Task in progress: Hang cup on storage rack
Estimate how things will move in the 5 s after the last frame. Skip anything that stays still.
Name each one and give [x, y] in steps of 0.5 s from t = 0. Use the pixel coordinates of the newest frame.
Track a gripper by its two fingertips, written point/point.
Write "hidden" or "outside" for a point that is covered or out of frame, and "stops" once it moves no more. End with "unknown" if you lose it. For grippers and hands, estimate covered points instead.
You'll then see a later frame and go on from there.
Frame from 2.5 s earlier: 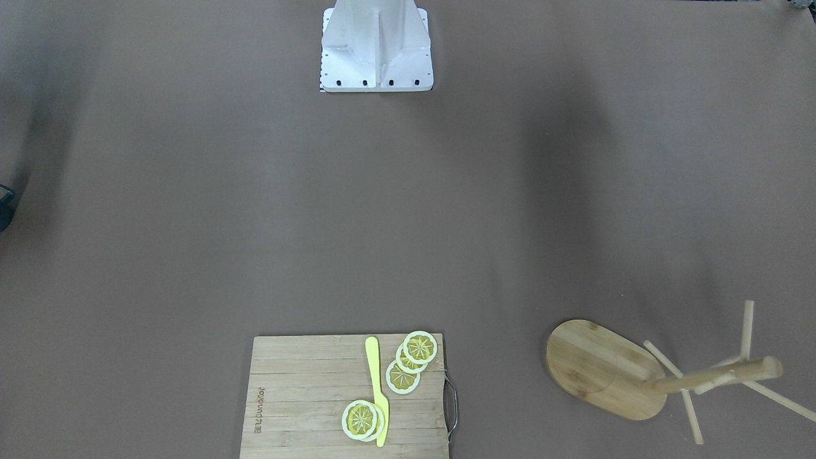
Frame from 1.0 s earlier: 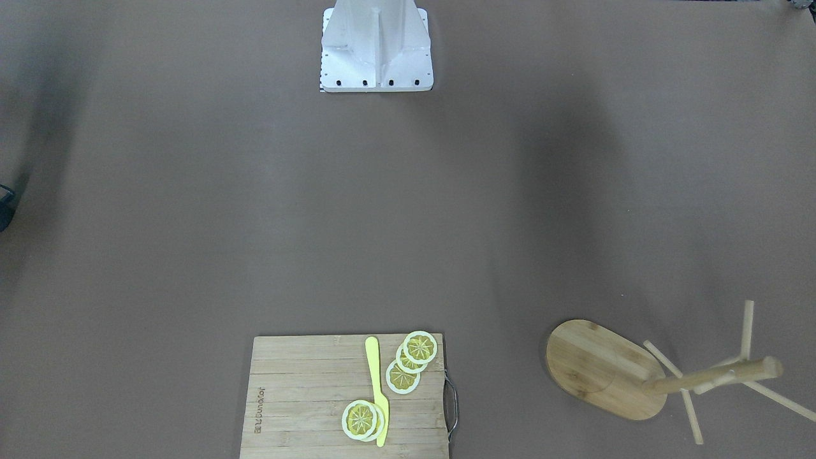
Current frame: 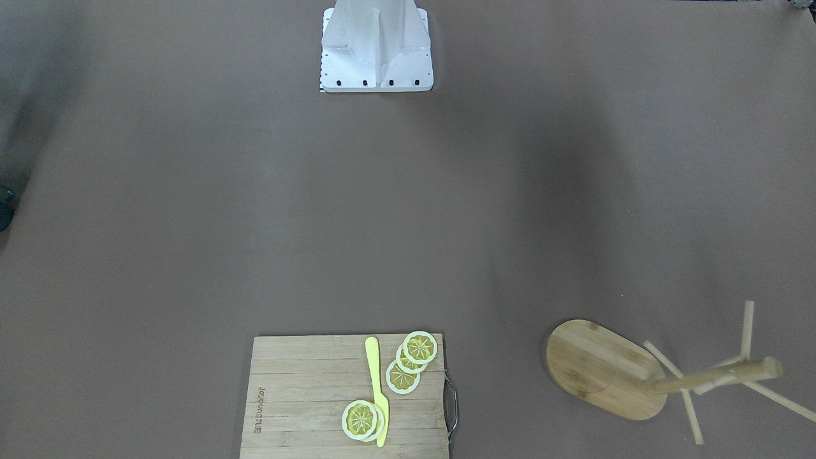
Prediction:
dark blue mug: [1, 209] [1, 209] [1, 209] [1, 209] [1, 209] [1, 208] [2, 211] [3, 216] [45, 223] [136, 228] [247, 229]
robot's right gripper: outside outside outside outside outside outside outside outside outside [107, 228]/[105, 228] [229, 220]/[227, 219]

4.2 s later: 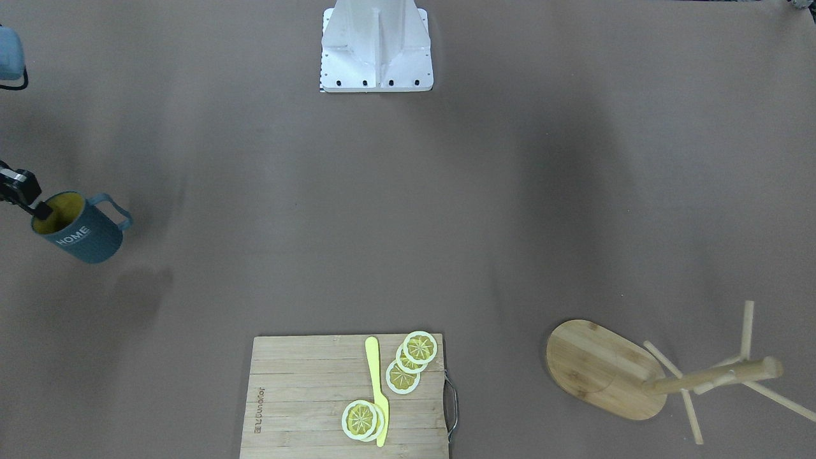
dark blue mug: [80, 227] [191, 228] [298, 230] [357, 230] [415, 231] [427, 226] stops
robot's left gripper: outside outside outside outside outside outside outside outside outside outside [795, 219]/[737, 189]
robot's right gripper: [39, 211]/[38, 211] [172, 232]/[171, 231] [275, 206]/[274, 205] [369, 208]/[369, 206] [412, 205]/[411, 203] [419, 197]/[419, 195] [418, 197]/[418, 195] [414, 198]/[413, 196] [412, 216]/[396, 189] [326, 233]/[294, 201] [212, 255]/[166, 231]

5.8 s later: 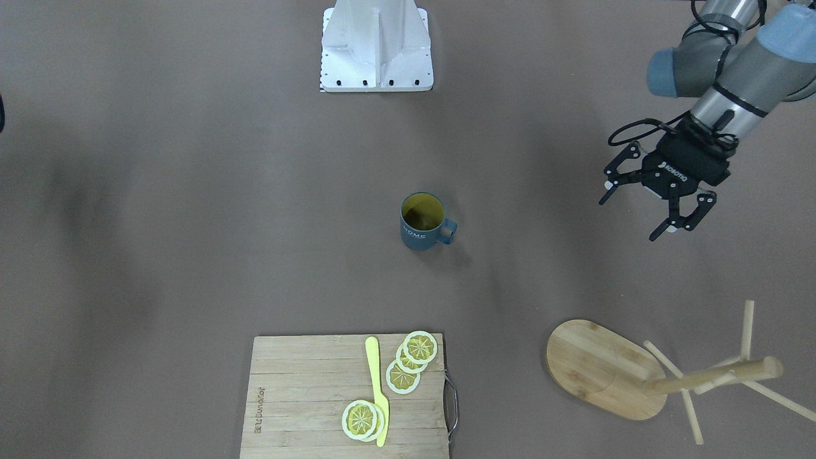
robot's left gripper: [650, 238]/[603, 205] [575, 260]/[535, 228] [529, 260]/[491, 231] [501, 241]/[464, 215] [493, 236]/[456, 211] [477, 237]/[444, 214] [469, 238]/[442, 218] [465, 238]/[445, 223] [462, 239]/[443, 226] [458, 246]/[439, 234] [466, 257]/[447, 245]

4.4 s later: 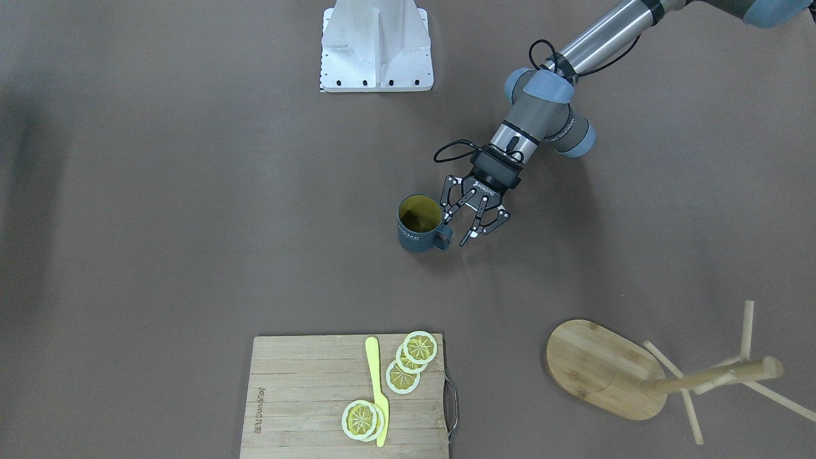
dark blue mug: [422, 223] [426, 225] [427, 226] [426, 226] [426, 227] [417, 224] [415, 225] [445, 242] [503, 282] [571, 333] [635, 380]
robot's left gripper: [458, 245]/[439, 232] [465, 255]/[447, 244] [460, 259]/[442, 247] [453, 259]/[439, 250] [445, 254]/[443, 253] [437, 251]/[435, 250] [426, 242]/[425, 241] [433, 244]/[432, 243] [470, 271]/[470, 271] [521, 324]/[523, 325] [573, 369]/[575, 370]

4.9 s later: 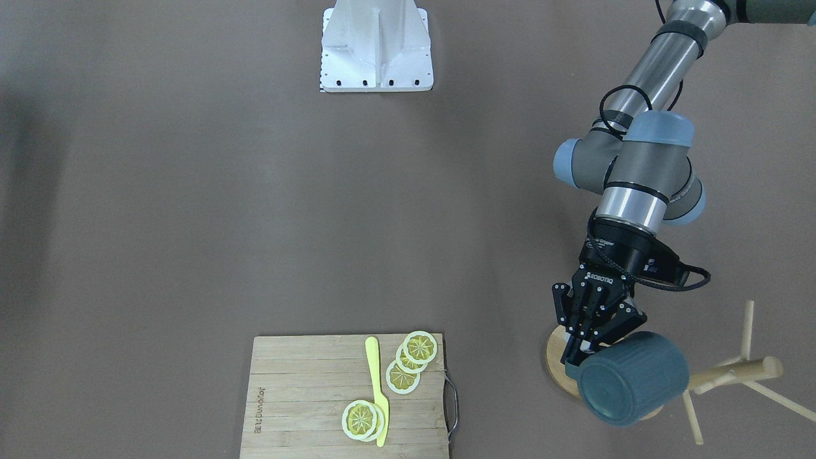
dark blue mug: [631, 377] [664, 395] [675, 393] [684, 390] [690, 386] [692, 382] [695, 391] [698, 399] stops
robot's left gripper: [566, 364]/[568, 365] [600, 386]/[603, 387] [615, 392]/[619, 394] [622, 385]/[625, 387] [628, 374]/[631, 375] [632, 371]/[635, 372] [631, 371]/[634, 372] [617, 362]/[649, 377] [608, 346]/[664, 369] [608, 317]/[666, 336] [600, 263]/[642, 270]

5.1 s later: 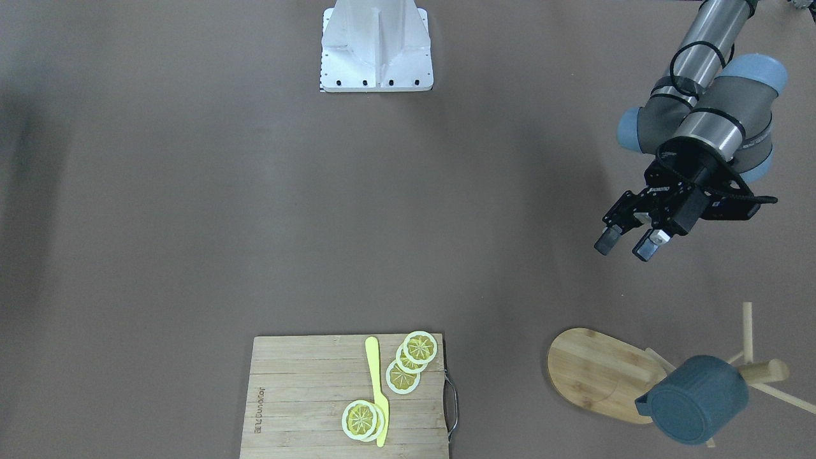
robot's left gripper: [601, 254]/[638, 258] [628, 227]/[624, 212] [661, 218]/[637, 198] [707, 214]/[667, 195] [763, 213]/[709, 199] [806, 200]/[748, 188] outside/[786, 162] outside outside stops

